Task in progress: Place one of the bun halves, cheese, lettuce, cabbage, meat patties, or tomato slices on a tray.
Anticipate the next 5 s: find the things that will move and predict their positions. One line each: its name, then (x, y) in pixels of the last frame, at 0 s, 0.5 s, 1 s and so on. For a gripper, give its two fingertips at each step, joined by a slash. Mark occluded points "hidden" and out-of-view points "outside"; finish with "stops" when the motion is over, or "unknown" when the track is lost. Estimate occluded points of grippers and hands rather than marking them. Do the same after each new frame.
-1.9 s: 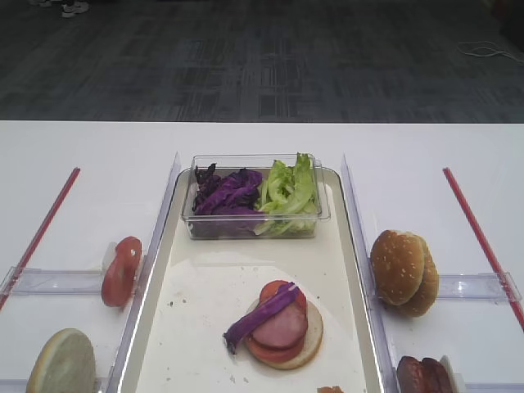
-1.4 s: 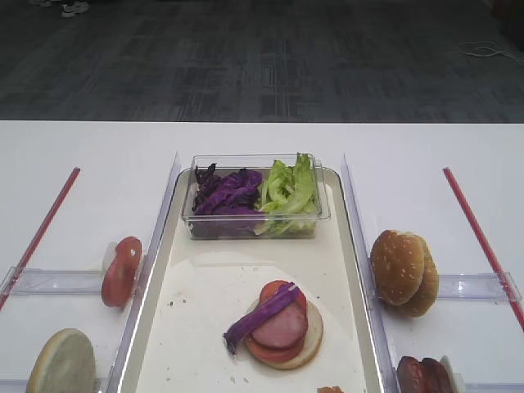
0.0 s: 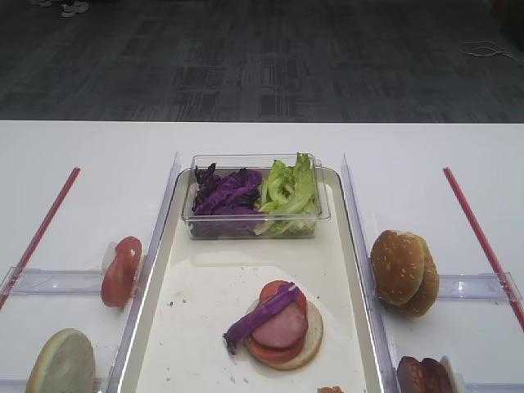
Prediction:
robot's right gripper: outside outside (467, 180)/(519, 187) (425, 205)/(474, 210) (408, 217)/(455, 223) (397, 214)/(442, 221) (389, 222)/(433, 230) (374, 242)/(416, 250) (358, 247)/(399, 253) (357, 250)/(398, 255) (369, 254)/(389, 256)

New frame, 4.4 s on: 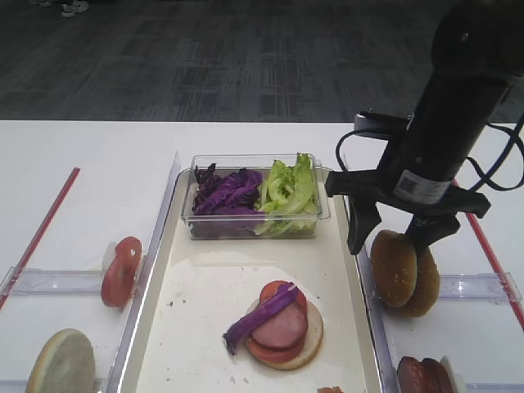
sesame top bun half: (394, 268) (391, 269) (389, 269) (389, 268) (390, 267) (387, 262) (382, 251) (365, 248) (344, 247) (324, 240) (297, 239)
robot's right gripper: (357, 248)/(398, 254) (366, 253)/(391, 256) (372, 254)/(387, 256) (375, 258)/(390, 260) (373, 252)/(389, 254) (372, 247)/(387, 249) (366, 229)/(381, 231) (356, 232)/(371, 234) (326, 225)/(340, 229) (315, 221)/(329, 226) (284, 213)/(297, 219)

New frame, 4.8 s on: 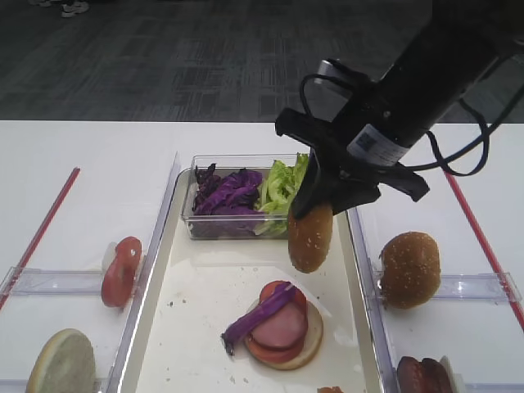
sesame top bun half: (310, 234) (277, 246) (265, 268) (269, 276) (271, 287) (271, 298) (272, 300) (274, 302) (276, 304) (279, 307) (281, 309)
robot's right gripper: (298, 210)/(311, 216) (267, 217)/(280, 225) (258, 250)/(268, 260) (263, 252)/(274, 261) (266, 268)/(277, 276) (267, 276)/(278, 284) (269, 279)/(281, 288) (269, 279)/(286, 292) (274, 282)/(291, 294) (276, 285)/(299, 299) (277, 287)/(305, 303)

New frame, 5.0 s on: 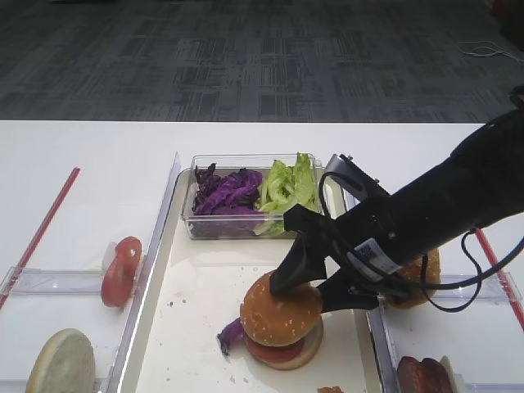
robot's right gripper: (277, 287)/(305, 303) (287, 278)/(318, 292) (296, 279)/(328, 291) (309, 255)/(343, 265) (347, 222)/(385, 227) (368, 188)/(407, 189) (377, 182)/(416, 182) (443, 178)/(485, 180) (498, 172)/outside (509, 181)/outside outside

